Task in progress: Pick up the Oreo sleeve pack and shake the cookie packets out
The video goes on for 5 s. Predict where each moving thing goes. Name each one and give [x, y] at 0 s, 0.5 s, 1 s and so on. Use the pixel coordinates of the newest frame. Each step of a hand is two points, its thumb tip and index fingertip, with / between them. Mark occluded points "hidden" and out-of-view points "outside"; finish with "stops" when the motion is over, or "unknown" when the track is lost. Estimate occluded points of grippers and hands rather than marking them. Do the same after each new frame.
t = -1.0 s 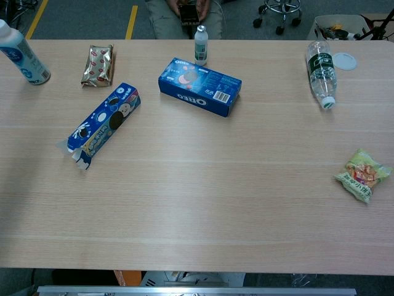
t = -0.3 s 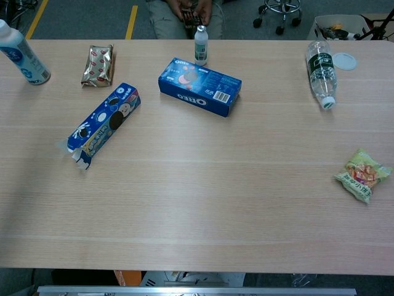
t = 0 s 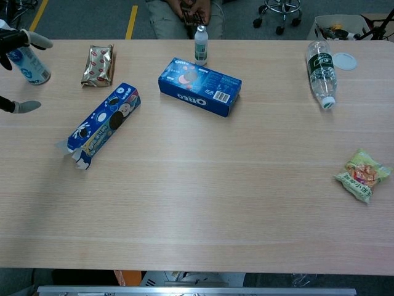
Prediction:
long blue Oreo sleeve box: [103, 123] [103, 123] [103, 123] [99, 120] [93, 115] [92, 114] [91, 113] [91, 114] [100, 120] [124, 119] [151, 106]
robot hand: [41, 104]/[52, 45] [85, 123]/[102, 65] [99, 142]/[119, 86] [84, 144]/[105, 89] [81, 132]/[99, 82] [101, 125]/[116, 77] [108, 119]/[120, 75] [108, 120]/[117, 85] [118, 127]/[124, 97] [142, 124]/[145, 91] [169, 111]/[169, 74]
human hand on the right: [190, 14]/[197, 18] [196, 16]/[198, 20] [200, 15]/[199, 20] [201, 15]/[199, 20] [200, 15]/[199, 20] [196, 14]/[198, 20] [194, 14]/[198, 20] [196, 14]/[199, 20] [198, 13]/[199, 20] stops

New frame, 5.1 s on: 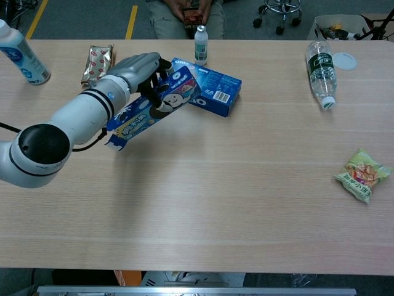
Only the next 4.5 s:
long blue Oreo sleeve box: [155, 105] [171, 89] [182, 80] [184, 75] [172, 76] [141, 92] [129, 107] [126, 110] stops
blue cookie packet: hidden hidden hidden [161, 139] [169, 152] stops
robot hand: [172, 109]/[172, 72] [187, 92]/[182, 53] [197, 79]/[189, 41] [198, 73]/[185, 30] [185, 81]/[179, 38] [154, 99]/[162, 60] [134, 104]/[149, 56] [94, 98]/[97, 44] [47, 102]/[46, 49] outside

